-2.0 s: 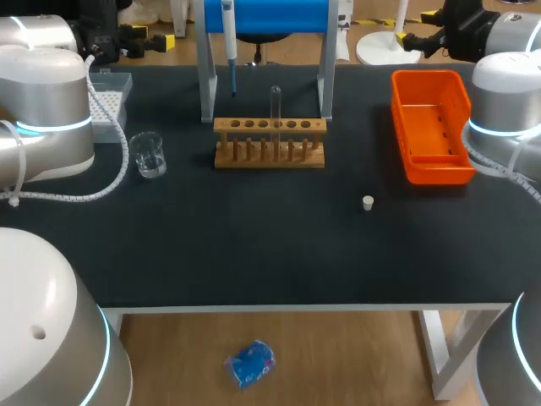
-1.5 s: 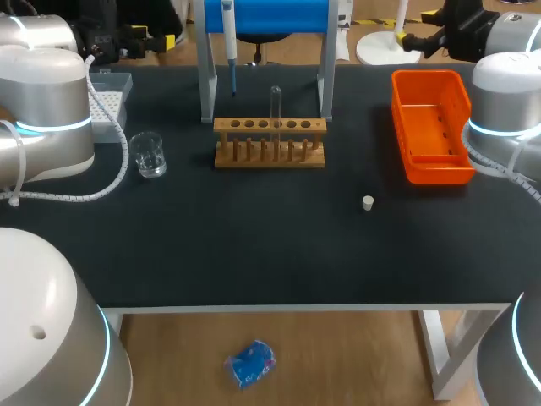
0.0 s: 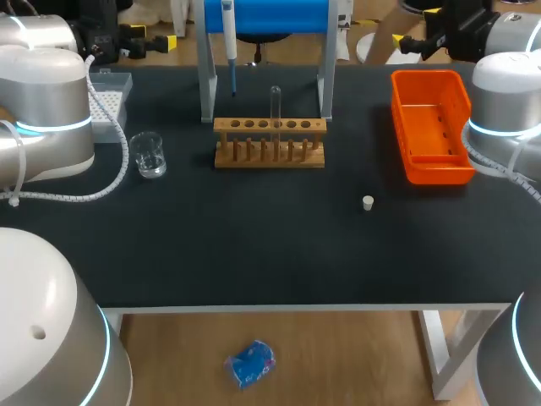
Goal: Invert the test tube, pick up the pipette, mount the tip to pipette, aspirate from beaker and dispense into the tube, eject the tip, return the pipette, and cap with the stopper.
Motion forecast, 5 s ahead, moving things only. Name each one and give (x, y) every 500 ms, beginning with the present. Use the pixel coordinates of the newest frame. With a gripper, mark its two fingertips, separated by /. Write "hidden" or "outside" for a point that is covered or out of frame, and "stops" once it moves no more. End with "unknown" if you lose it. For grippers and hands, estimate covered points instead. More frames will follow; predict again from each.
robot's left gripper: (146, 30)/(174, 39) (161, 28)/(184, 46) (161, 43)/(179, 67) (170, 60)/(182, 85) (181, 73)/(191, 98) (199, 86)/(206, 111) (207, 92)/(215, 117) (215, 99)/(222, 123) stops
robot's right gripper: (392, 38)/(420, 16) (392, 38)/(420, 16) (384, 40)/(410, 21) (393, 62)/(404, 36) (398, 70)/(400, 42) (367, 108)/(365, 82) (352, 114)/(350, 87) (333, 124)/(331, 100) (306, 125)/(303, 99) (286, 124)/(282, 97) (271, 120)/(268, 101)

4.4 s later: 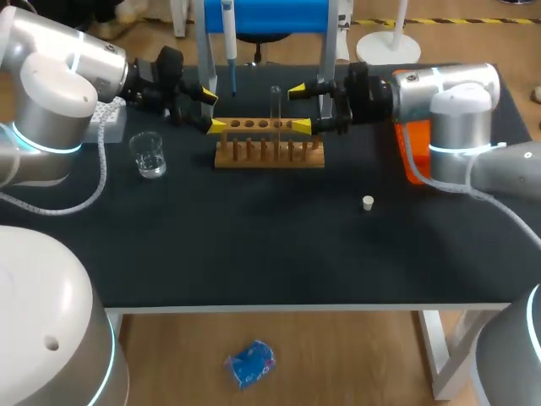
clear glass test tube: (276, 118) (276, 118) (276, 118) (276, 116) (277, 113) (278, 110) (278, 107) (278, 103) (279, 97) (284, 90) (290, 91)
robot's left gripper: (217, 101)/(225, 125) (217, 101)/(225, 125) (217, 101)/(225, 125) (217, 101)/(225, 125) (217, 101)/(225, 125) (217, 101)/(225, 125) (217, 101)/(225, 125) (217, 101)/(225, 125) (217, 101)/(225, 125) (217, 101)/(225, 125) (224, 78)/(228, 115)
robot's right gripper: (290, 124)/(286, 97) (273, 123)/(270, 100) (266, 117)/(265, 105) (264, 114)/(263, 108) (265, 111)/(264, 105) (267, 107)/(266, 101) (268, 103)/(267, 96) (268, 99)/(267, 93) (268, 91)/(267, 84) (273, 84)/(272, 77) (280, 78)/(278, 76)

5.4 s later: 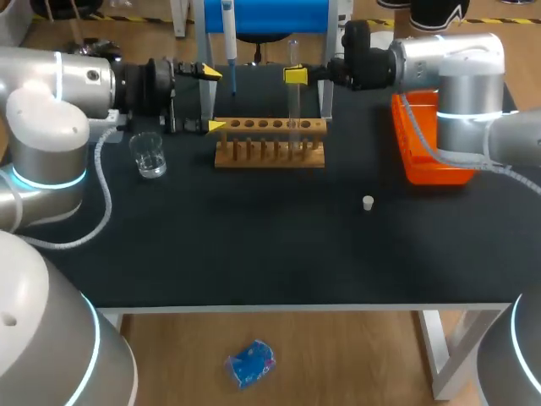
clear glass test tube: (294, 95) (298, 95) (297, 98) (292, 102) (288, 107) (283, 106) (278, 104) (275, 104) (270, 102) (264, 99) (258, 96)
robot's left gripper: (221, 79)/(225, 121) (231, 74)/(228, 121) (234, 80)/(226, 121) (244, 91)/(238, 126) (262, 95)/(257, 128) (271, 100)/(267, 131) (281, 103)/(277, 135) (287, 110)/(283, 138) (287, 118)/(285, 133) (287, 124)/(286, 131) (275, 111)/(274, 120)
robot's right gripper: (282, 76)/(281, 74) (283, 68)/(282, 71) (286, 67)/(286, 73) (284, 78)/(285, 85) (276, 84)/(276, 92) (270, 82)/(269, 90) (265, 80)/(265, 88) (262, 81)/(262, 89) (260, 81)/(260, 89) (260, 80)/(260, 88) (268, 67)/(267, 92)

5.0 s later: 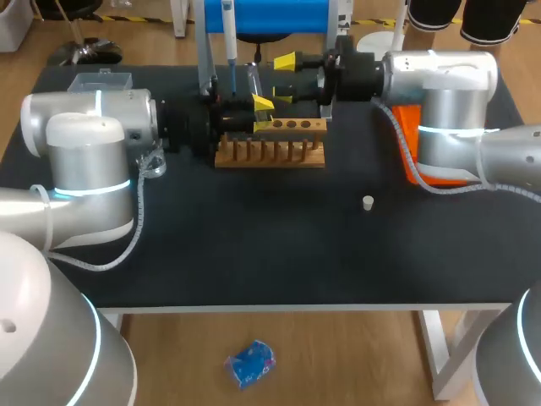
clear glass test tube: (258, 96) (249, 99) (256, 98) (263, 96) (271, 94) (276, 91) (278, 88) (279, 86) (279, 88) stops
robot's left gripper: (274, 109)/(273, 119) (263, 97)/(262, 108) (266, 90)/(265, 101) (280, 77)/(279, 87) (287, 74)/(286, 84) (291, 68)/(291, 77) (292, 62)/(291, 71) (294, 62)/(293, 69) (292, 61)/(291, 69) (291, 64)/(291, 72) (292, 67)/(291, 75)
robot's right gripper: (270, 66)/(269, 90) (295, 78)/(294, 84) (301, 97)/(300, 81) (329, 126)/(322, 98) (335, 126)/(325, 95) (342, 135)/(335, 105) (341, 143)/(335, 112) stops

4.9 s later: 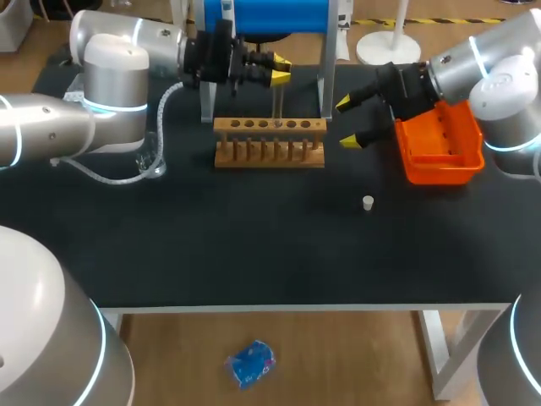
clear glass test tube: (278, 90) (280, 94) (279, 97) (278, 100) (277, 103) (277, 106) stops
robot's left gripper: (291, 67)/(291, 74) (294, 71)/(293, 78) (295, 77)/(294, 84) (292, 81)/(291, 88) (290, 84)/(289, 91) (290, 87)/(289, 94) (289, 90)/(289, 96) (288, 88)/(288, 98) (270, 74)/(269, 101) (234, 65)/(239, 92) (215, 65)/(229, 93)

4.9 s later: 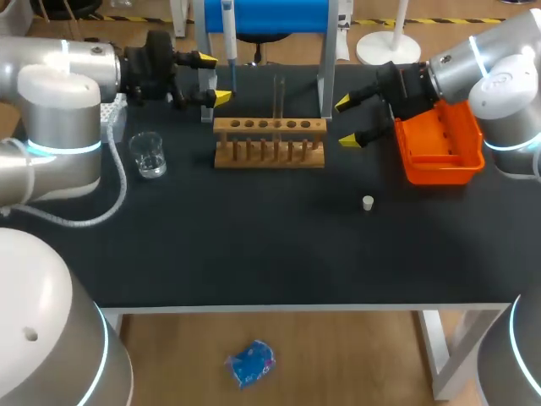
robot's left gripper: (217, 64)/(230, 92) (211, 66)/(231, 94) (194, 70)/(215, 94) (155, 72)/(177, 96) (151, 74)/(173, 98) (105, 74)/(126, 94) (81, 76)/(101, 95) (77, 75)/(98, 94) (51, 75)/(70, 90) (46, 81)/(63, 96) (46, 82)/(61, 98)
robot's right gripper: (338, 143)/(334, 112) (339, 138)/(333, 109) (329, 143)/(326, 115) (331, 146)/(331, 115) (331, 147)/(332, 116) (329, 163)/(329, 131) (332, 176)/(333, 142) (325, 179)/(326, 144) (284, 184)/(290, 146) (242, 169)/(252, 135) (219, 171)/(229, 137)

